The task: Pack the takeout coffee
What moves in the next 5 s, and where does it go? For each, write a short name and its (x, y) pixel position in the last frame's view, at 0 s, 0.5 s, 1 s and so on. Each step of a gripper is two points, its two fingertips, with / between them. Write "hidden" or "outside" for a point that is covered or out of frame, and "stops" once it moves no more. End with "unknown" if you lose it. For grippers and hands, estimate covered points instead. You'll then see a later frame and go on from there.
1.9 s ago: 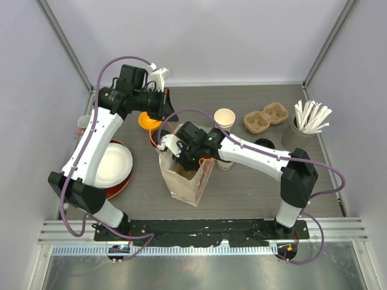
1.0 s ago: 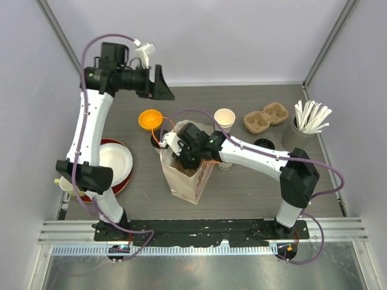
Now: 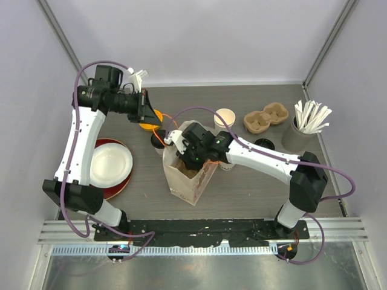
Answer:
robot's left gripper: (161, 122)/(161, 122) (159, 119)/(159, 119) (163, 128)/(164, 128) (163, 129)/(163, 129) (163, 126)/(163, 126) (164, 128)/(164, 128) (164, 128)/(164, 128) (162, 132)/(162, 132) stops
robot's right gripper: (188, 167)/(188, 167) (191, 171)/(192, 171) (189, 177)/(193, 170) (185, 173)/(194, 157) (183, 167)/(195, 151) (176, 151)/(187, 134) (174, 140)/(187, 123) (178, 86)/(200, 78) (215, 89)/(235, 93) (238, 141)/(252, 143) (236, 147)/(244, 147)

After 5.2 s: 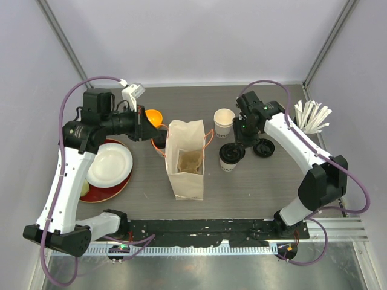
white coffee cup with black lid: (229, 158) (229, 158) (228, 155) (223, 108) (188, 101) (186, 117) (186, 133) (187, 144) (187, 149) stops
robot's right gripper: (236, 147)/(243, 147) (236, 148)/(241, 148) (238, 151)/(238, 151) (239, 116)/(239, 116) (206, 96)/(206, 96) (199, 116)/(199, 116) (194, 129)/(194, 129) (195, 139)/(195, 139) (195, 142)/(195, 142) (190, 142)/(196, 140) (191, 142)/(196, 140)

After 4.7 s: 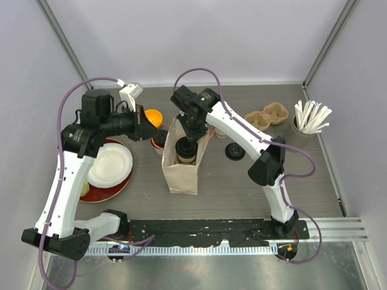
paper bag with orange handles: (183, 156) (183, 156) (181, 156) (179, 155) (178, 155) (181, 156) (183, 157) (185, 161) (184, 164) (173, 169) (186, 168)
brown cardboard cup carrier: (186, 161) (184, 161) hidden hidden hidden hidden (185, 164) (188, 168) (182, 170) (167, 174) (179, 173)
white coffee cup with black lid: (186, 150) (186, 151) (184, 150) (181, 148) (179, 147) (180, 152) (183, 157) (187, 161) (184, 163) (173, 166) (188, 166)
robot's left gripper: (160, 131)/(160, 131) (160, 132)/(160, 132) (159, 133)/(160, 134) (159, 136)/(159, 136) (159, 136)/(159, 136) (159, 136)/(160, 136) (160, 136)/(160, 136) (161, 139)/(161, 139) (167, 134)/(167, 134) (173, 133)/(173, 134) (180, 130)/(180, 130)
robot's right gripper: (191, 142)/(195, 140) (195, 142)/(195, 142) (188, 136)/(188, 136) (190, 140)/(190, 140) (189, 140)/(189, 140) (184, 137)/(189, 136) (184, 146)/(191, 144) (176, 147)/(184, 142) (175, 129)/(184, 121) (183, 138)/(192, 129) (193, 137)/(206, 126)

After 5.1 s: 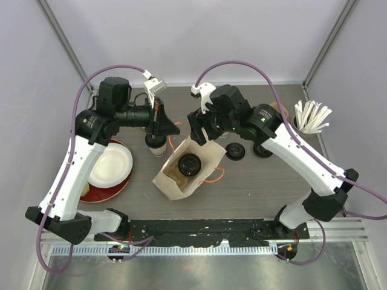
paper bag with orange handles: (188, 168) (177, 158) stops
white coffee cup with black lid: (189, 166) (183, 159) stops
white coffee cup with black lid: (156, 144) (155, 143) (155, 143) (155, 143) (155, 143) (154, 141) (152, 137) (150, 133) (141, 121) (125, 105) (137, 122)
robot's left gripper: (180, 130)/(180, 130) (172, 123)/(180, 130) (136, 93)/(150, 94) (132, 119)/(145, 116) (139, 135)/(151, 133) (144, 137)/(153, 136) (145, 137)/(152, 136) (141, 132)/(148, 132) (128, 105)/(136, 105) (107, 99)/(115, 100) (117, 114)/(123, 117)
robot's right gripper: (193, 136)/(207, 126) (195, 140)/(209, 132) (194, 128)/(209, 120) (194, 116)/(209, 111) (194, 122)/(209, 117) (194, 122)/(209, 117) (195, 122)/(210, 117) (194, 120)/(208, 116) (193, 117)/(207, 113) (192, 112)/(206, 108) (198, 118)/(213, 114)

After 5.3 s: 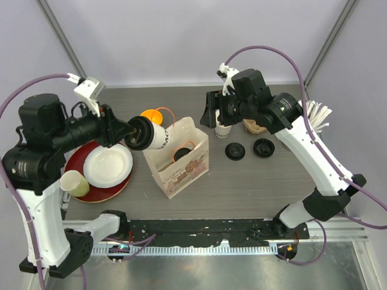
white coffee cup with black lid: (147, 134) (161, 137) (164, 147) (164, 154) (164, 159) (172, 150) (172, 153) (165, 161) (163, 166) stops
robot's left gripper: (130, 123)/(134, 125) (151, 119)/(155, 122) (159, 125)/(161, 128) (158, 143)/(160, 145) (165, 144)/(166, 146) (170, 134)/(171, 136) (171, 140)/(172, 142) (165, 150)/(166, 152) (166, 158)/(166, 160) (166, 157)/(167, 162) (164, 139)/(168, 154)
robot's right gripper: (202, 122)/(217, 119) (206, 122)/(223, 120) (207, 122)/(223, 120) (207, 124)/(224, 121) (208, 127)/(225, 124) (209, 128)/(226, 125) stops

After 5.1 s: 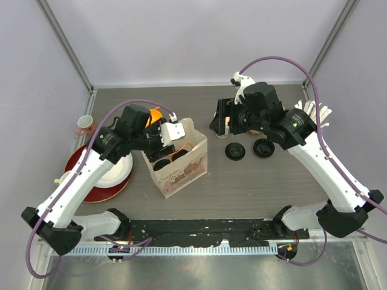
robot's left gripper: (163, 138)/(168, 153) (150, 113)/(166, 131) (108, 97)/(133, 105) (86, 113)/(111, 112) (85, 124)/(109, 121) (91, 125)/(115, 123) (93, 127)/(117, 124) (95, 127)/(118, 124) stops
robot's right gripper: (211, 126)/(228, 123) (212, 107)/(230, 107) (233, 77)/(252, 81) (259, 70)/(277, 77) (274, 69)/(293, 77) (290, 72)/(309, 79) (314, 76)/(329, 82) (310, 94)/(321, 98) (310, 106)/(318, 108) (310, 109)/(312, 109) (312, 110)/(312, 110)

